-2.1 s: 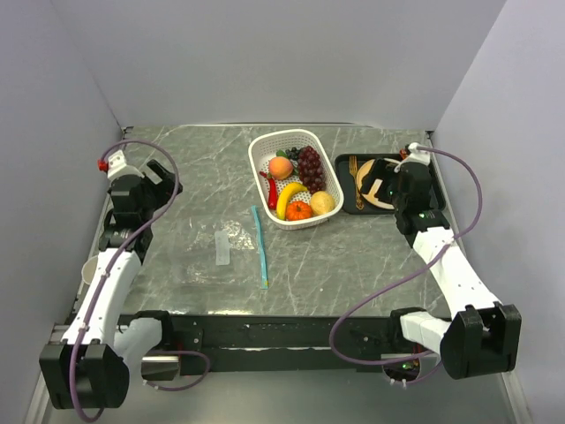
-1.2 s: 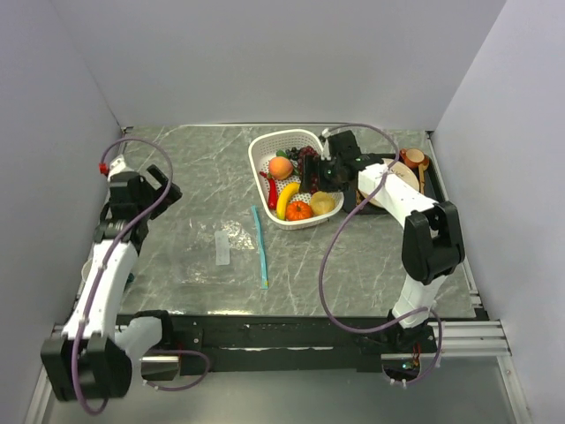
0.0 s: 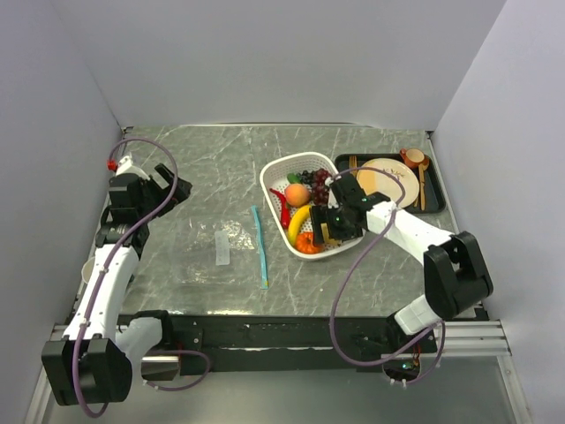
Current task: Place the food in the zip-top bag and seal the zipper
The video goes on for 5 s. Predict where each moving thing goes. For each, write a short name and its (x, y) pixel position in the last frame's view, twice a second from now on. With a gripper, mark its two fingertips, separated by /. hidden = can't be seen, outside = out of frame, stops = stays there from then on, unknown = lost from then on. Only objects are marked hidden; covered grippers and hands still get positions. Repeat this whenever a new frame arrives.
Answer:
white perforated fruit basket: (312, 205) (317, 216) stops
bunch of red grapes: (324, 192) (331, 201) stops
robot's left gripper: (166, 200)/(189, 184) (174, 201)/(196, 186) (179, 201)/(201, 188) (182, 202)/(203, 189) (184, 204)/(206, 191) (185, 203)/(206, 192) (187, 205)/(209, 196) stops
robot's right gripper: (315, 244)/(341, 240) (314, 249)/(340, 247) (377, 199)/(404, 214) (381, 220)/(406, 232) (383, 210)/(408, 222) (382, 209)/(408, 217) (387, 211)/(413, 217) (380, 218)/(405, 222) (381, 219)/(407, 224) (382, 213)/(408, 218) (382, 208)/(408, 212)

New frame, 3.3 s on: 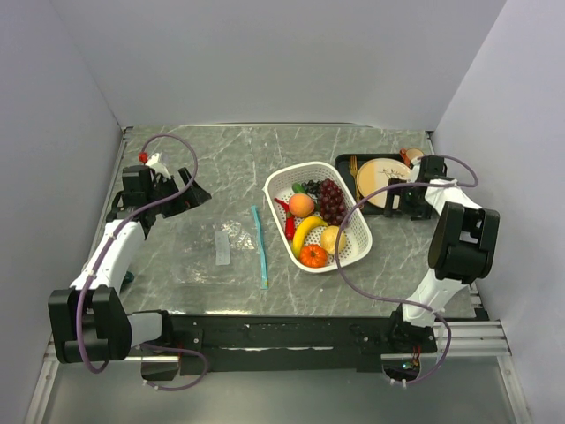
white perforated fruit basket: (317, 216) (317, 216) (317, 216) (317, 216) (317, 216) (317, 216) (317, 216) (317, 216) (317, 216) (318, 216) (328, 217)
black tray with tableware: (390, 184) (390, 181) (390, 179) (390, 177) (389, 174) (389, 172) (389, 169) (389, 167) stops
robot's left gripper: (187, 205)/(209, 196) (187, 205)/(209, 196) (187, 206)/(209, 197) (188, 207)/(210, 197) (188, 207)/(210, 197) (188, 207)/(210, 197) (188, 208)/(210, 198) (190, 208)/(212, 197) (226, 205)/(247, 198) (262, 210)/(284, 205) (284, 202)/(305, 198)
robot's right gripper: (384, 213)/(410, 219) (380, 218)/(406, 223) (381, 216)/(407, 222) (381, 209)/(407, 214) (389, 209)/(414, 214) (400, 202)/(426, 208) (400, 199)/(425, 205) (391, 199)/(417, 205) (363, 185)/(390, 192) (353, 200)/(379, 207) (360, 198)/(387, 206)

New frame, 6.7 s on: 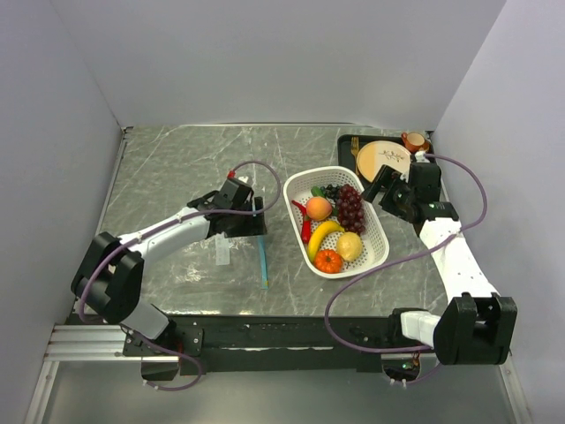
clear zip-top bag with blue zipper: (219, 249) (219, 249) (221, 248) (222, 248) (225, 241) (228, 233) (229, 222) (228, 220) stops
robot's left gripper: (245, 234)/(266, 232) (255, 242)/(267, 241) (260, 239)/(268, 238) (260, 241)/(266, 240) (264, 239)/(264, 239) (267, 219)/(267, 219) (262, 212)/(262, 212) (260, 210)/(260, 210) (258, 210)/(258, 210) (251, 212)/(251, 212) (231, 206)/(231, 206)
robot's right gripper: (363, 194)/(387, 207) (362, 196)/(386, 208) (361, 197)/(385, 209) (361, 198)/(385, 209) (360, 198)/(384, 209) (330, 196)/(349, 204) (293, 204)/(307, 208) (270, 207)/(285, 209) (263, 210)/(273, 211) (268, 214)/(269, 215) (276, 217)/(276, 217)

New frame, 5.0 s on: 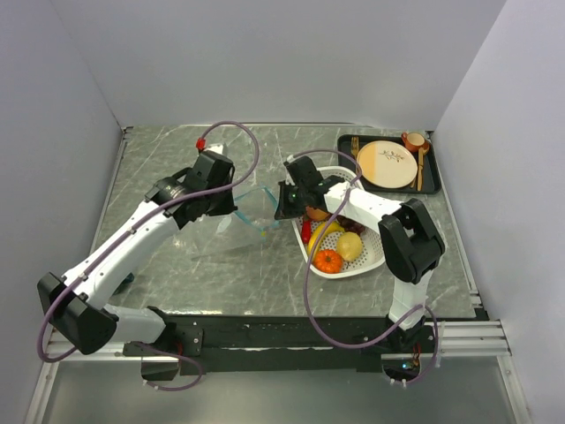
bunch of red grapes: (350, 208) (350, 208) (350, 208) (350, 208) (351, 210) (351, 209) (348, 203) (336, 200) (306, 195) (274, 191) (270, 198)
robot's left gripper: (231, 206)/(231, 206) (236, 206)/(236, 206) (243, 208)/(243, 208) (248, 207)/(248, 207) (244, 207)/(244, 207) (244, 206)/(244, 206) (244, 205)/(244, 205) (245, 206)/(245, 206) (247, 206)/(247, 206) (249, 199)/(249, 199) (249, 195)/(249, 195)
robot's right gripper: (276, 217)/(276, 217) (270, 216)/(278, 216) (297, 197)/(319, 199) (339, 205)/(363, 208) (343, 208)/(359, 209) (347, 207)/(353, 208) (348, 194)/(354, 195) (334, 191)/(339, 192) (300, 181)/(304, 182) (273, 180)/(276, 181) (268, 187)/(271, 188)

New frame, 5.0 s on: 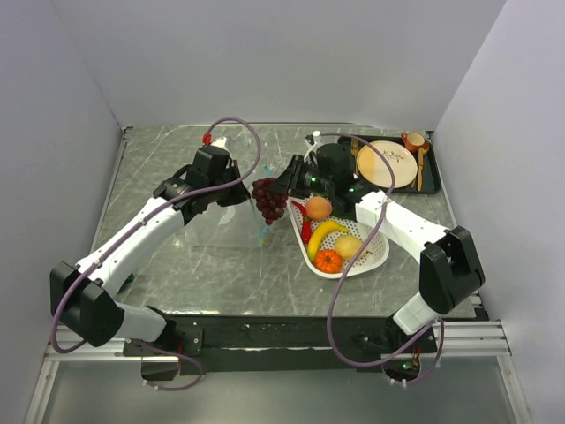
clear zip-top bag with blue zipper: (228, 211) (226, 211) (227, 218) (228, 229) (229, 235) stops
bunch of red grapes: (270, 199) (268, 203) (265, 207) (261, 219) (259, 225) stops
robot's left gripper: (249, 195)/(249, 195) (253, 193)/(253, 193) (254, 201)/(254, 201) (253, 202)/(253, 202) (249, 213)/(261, 211) (256, 235)/(284, 234) (259, 245)/(279, 243) (269, 239)/(270, 239) (251, 231)/(278, 229) (269, 214)/(281, 214) (265, 213)/(274, 214)
robot's right gripper: (268, 188)/(271, 189) (262, 190)/(265, 192) (257, 192)/(260, 194) (249, 198)/(259, 203) (283, 201)/(298, 206) (327, 191)/(343, 198) (327, 191)/(342, 197) (325, 193)/(341, 199) stops

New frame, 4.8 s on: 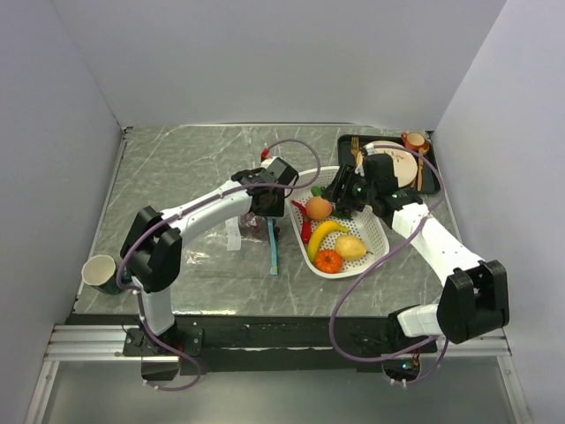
robot's left gripper: (265, 213)/(276, 213) (265, 216)/(274, 216) (270, 218)/(271, 218) (271, 218)/(271, 218) (267, 203)/(267, 203) (252, 201)/(262, 200) (273, 232)/(288, 233) (273, 243)/(288, 244) (273, 239)/(279, 240) (273, 238)/(273, 238) (250, 204)/(250, 204)
robot's right gripper: (323, 195)/(338, 201) (324, 194)/(339, 200) (325, 194)/(340, 200) (326, 195)/(341, 201) (316, 199)/(329, 205) (300, 210)/(312, 215) (335, 194)/(350, 203) (345, 192)/(359, 202) (345, 194)/(359, 204) (344, 195)/(358, 204) (324, 199)/(337, 206)

